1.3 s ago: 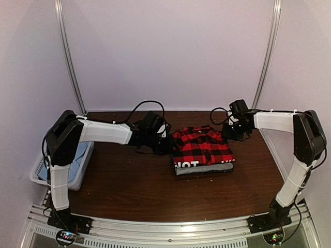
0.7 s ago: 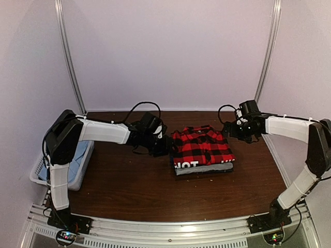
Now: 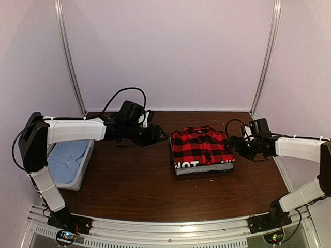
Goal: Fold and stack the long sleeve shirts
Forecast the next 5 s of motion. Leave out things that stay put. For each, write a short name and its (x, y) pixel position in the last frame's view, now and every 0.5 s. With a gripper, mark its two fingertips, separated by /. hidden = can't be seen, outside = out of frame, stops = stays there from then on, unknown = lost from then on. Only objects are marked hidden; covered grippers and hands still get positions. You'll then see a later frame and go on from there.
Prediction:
stack of folded shirts with red plaid top: (202, 149) (202, 149) (201, 150) (201, 150) (200, 151) (200, 151) (195, 136) (189, 124) (186, 116) stops
left gripper: (169, 137)/(168, 138) (163, 135)/(162, 137) (161, 136)/(160, 138) (159, 137)/(158, 138) (157, 137)/(156, 138) (154, 136)/(153, 138) (150, 135)/(149, 137) (146, 133)/(145, 135) (143, 132)/(142, 133) stops
right gripper: (225, 147)/(226, 145) (218, 151)/(219, 148) (211, 163)/(212, 159) (204, 175)/(204, 169) (199, 181)/(199, 176) (198, 179)/(199, 174) (192, 159)/(193, 155) (186, 142)/(188, 140) (184, 132)/(186, 129) (188, 133)/(189, 130) (196, 130)/(197, 127)

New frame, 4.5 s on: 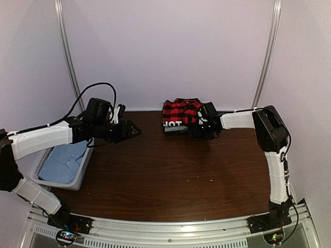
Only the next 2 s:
left gripper: (141, 131)/(141, 133) (143, 130)/(142, 132) (138, 126)/(138, 127) (135, 126)/(134, 128) (133, 124)/(133, 126)
right gripper: (187, 133)/(189, 130) (196, 130)/(198, 127) (198, 129)/(199, 127) (203, 123)/(205, 121) (209, 119)/(210, 118)

